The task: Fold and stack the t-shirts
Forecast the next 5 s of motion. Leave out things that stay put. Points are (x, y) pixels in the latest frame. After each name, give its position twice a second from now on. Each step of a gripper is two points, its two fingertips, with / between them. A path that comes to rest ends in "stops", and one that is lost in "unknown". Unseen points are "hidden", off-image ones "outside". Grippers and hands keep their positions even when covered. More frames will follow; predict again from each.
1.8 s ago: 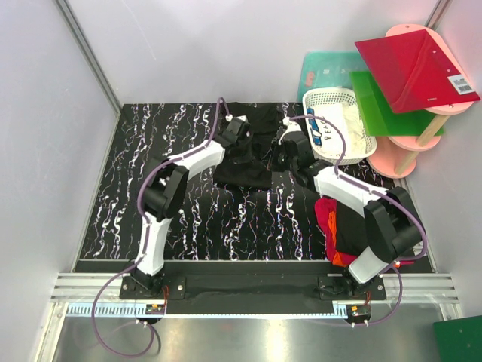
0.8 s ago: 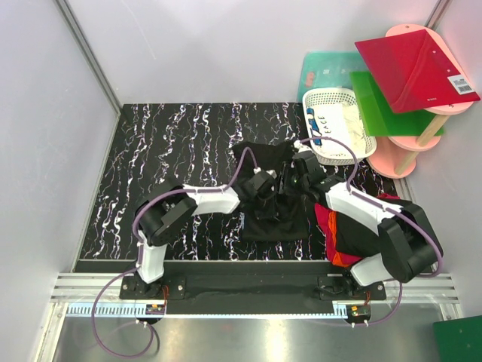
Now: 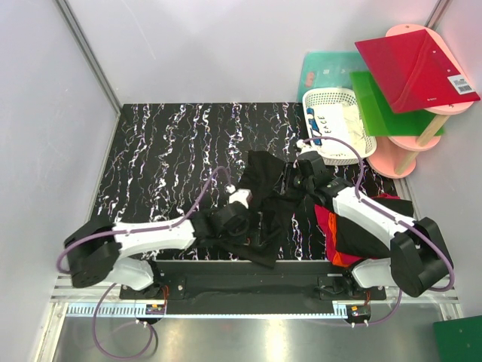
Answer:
black t-shirt with brush-stroke print: (261, 209) (259, 209) (257, 204) (255, 198) (254, 194) stops
robot's left gripper: (241, 234)/(264, 239) (233, 222)/(233, 222) (221, 205)/(221, 205) (216, 201)/(216, 201) (202, 199)/(228, 200) (208, 224)/(227, 224) (215, 238)/(236, 235) (218, 238)/(238, 235) (229, 237)/(239, 235) (229, 239)/(229, 239) (232, 238)/(233, 238)
robot's right gripper: (275, 187)/(282, 188) (287, 195)/(287, 195) (280, 183)/(280, 183) (267, 170)/(267, 170) (265, 163)/(265, 163) (289, 163)/(289, 163) (281, 207)/(292, 210) (279, 235)/(294, 245) (277, 239)/(286, 247) (281, 242)/(281, 242) (276, 239)/(288, 248)

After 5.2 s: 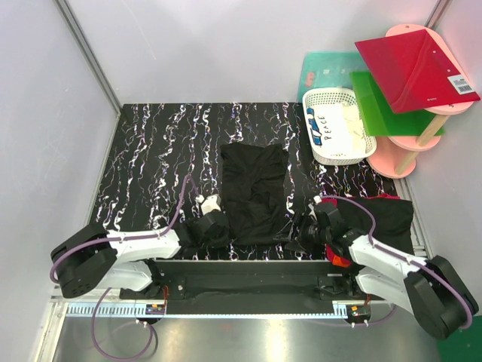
black t-shirt with brush-stroke print: (254, 194) (253, 190) (253, 185) (252, 178) (252, 170) (252, 161) (253, 156) (254, 153) stops
robot's left gripper: (234, 237)/(234, 237) (235, 237)/(235, 237) (230, 226)/(231, 226) (230, 204)/(230, 204) (228, 173)/(229, 173) (228, 150)/(228, 150) (235, 133)/(237, 133) (219, 144)/(241, 142) (244, 133)/(244, 133) (251, 134)/(251, 134) (249, 125)/(249, 125)
robot's right gripper: (274, 237)/(285, 246) (281, 241)/(281, 241) (283, 227)/(283, 227) (279, 194)/(279, 194) (271, 167)/(271, 167) (274, 147)/(274, 147) (277, 138)/(277, 138) (273, 128)/(294, 135) (269, 135)/(269, 135) (260, 137)/(260, 137) (271, 128)/(271, 128)

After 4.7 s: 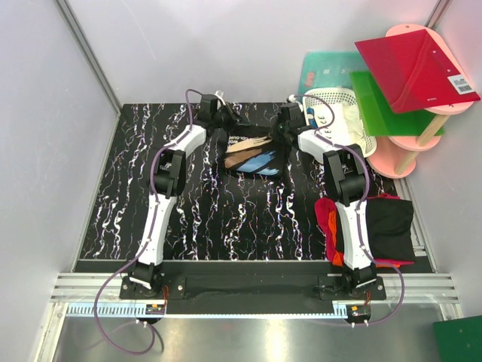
black t-shirt with brush-stroke print: (256, 152) (258, 155) (258, 157) (257, 156) (255, 170) (254, 185) (255, 190) (255, 190) (256, 192) (258, 194) (296, 200)
robot's left gripper: (249, 124)/(249, 124) (245, 136)/(245, 136) (248, 124)/(248, 124) (255, 164)/(255, 164) (249, 179)/(249, 179) (251, 202)/(258, 196) (240, 178)/(257, 176) (234, 178)/(252, 177) (232, 179)/(251, 177) stops
robot's right gripper: (269, 135)/(269, 135) (271, 134)/(271, 134) (273, 134)/(273, 134) (273, 137)/(277, 138) (272, 158)/(289, 164) (274, 183)/(291, 192) (282, 185)/(299, 196) (282, 202)/(300, 214) (267, 185)/(282, 197) (274, 200)/(274, 200) (313, 187)/(313, 187)

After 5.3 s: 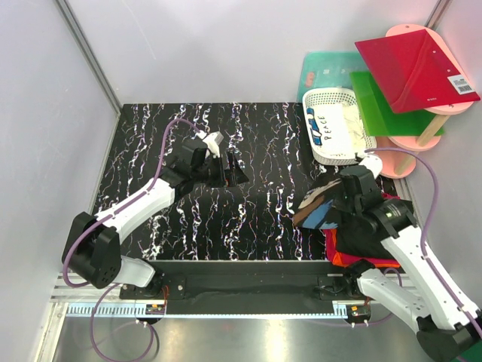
black t-shirt with brush-stroke print: (324, 204) (338, 210) (337, 213) (321, 195) (257, 164) (230, 153) (245, 162) (257, 169) stops
robot's left gripper: (229, 181)/(248, 180) (231, 180)/(250, 179) (236, 183)/(254, 183) (241, 167)/(261, 166) (198, 156)/(220, 150) (186, 154)/(208, 145) (200, 157)/(222, 152) (252, 156)/(270, 153) (264, 188)/(282, 183) (269, 194)/(287, 190) (278, 214)/(298, 213)
robot's right gripper: (338, 195)/(338, 195) (358, 202)/(358, 202) (352, 209)/(352, 209) (317, 170)/(317, 170) (252, 145)/(252, 145) (266, 158)/(266, 158) (277, 173)/(300, 176) (304, 106)/(329, 115) (334, 132)/(354, 147) (322, 135)/(343, 149) (304, 142)/(329, 150)

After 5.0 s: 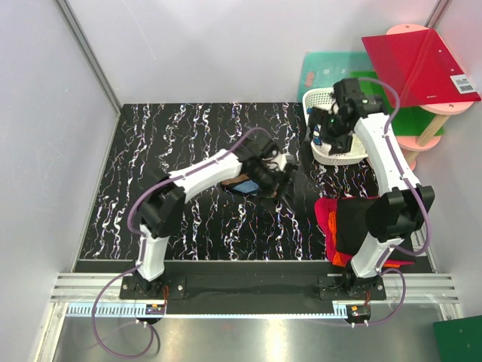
plain black folded t-shirt: (374, 228) (374, 228) (374, 228) (374, 228) (369, 228) (348, 220) (336, 217) stops
crimson folded t-shirt: (365, 229) (368, 229) (368, 229) (370, 230) (372, 230) (352, 223) (339, 222) stops
orange folded t-shirt: (367, 236) (367, 236) (367, 236) (367, 236) (370, 236) (349, 230) (335, 228) (331, 228) stops
robot's left gripper: (276, 212)/(295, 211) (302, 232)/(323, 233) (319, 237)/(339, 232) (332, 243)/(350, 239) (331, 242)/(331, 242) (304, 220)/(304, 220) (283, 211)/(284, 211) (284, 204)/(305, 206) (221, 181)/(245, 181) (221, 187)/(245, 188) (223, 188)/(247, 189)
robot's right gripper: (303, 146)/(328, 153) (297, 119)/(322, 125) (282, 102)/(308, 105) (278, 104)/(303, 108) (284, 105)/(310, 110) (284, 109)/(310, 115) (283, 105)/(308, 111) (287, 111)/(312, 118) (315, 190)/(341, 203) (331, 194)/(358, 209) (347, 200)/(372, 214)

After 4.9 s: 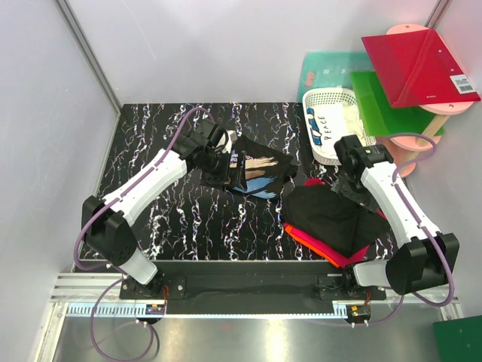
plain black folded t-shirt: (334, 217) (334, 217) (334, 217) (334, 217) (334, 216) (337, 214) (337, 215) (337, 217) (339, 218) (342, 220) (343, 220)
robot's left gripper: (223, 188)/(246, 189) (224, 190)/(248, 190) (224, 191)/(248, 191) (224, 194)/(247, 194) (222, 197)/(245, 198) (220, 202)/(244, 202) (222, 201)/(245, 201) (223, 202)/(246, 202) (224, 202)/(246, 202) (227, 201)/(249, 202) (300, 198)/(320, 204)
robot's right gripper: (344, 198)/(370, 212) (354, 216)/(354, 216) (360, 194)/(360, 194) (341, 207)/(365, 223) (349, 218)/(350, 218) (359, 206)/(359, 206) (356, 219)/(356, 219) (362, 212)/(362, 212) (373, 214)/(373, 214) (355, 197)/(371, 224) (356, 181)/(379, 204)

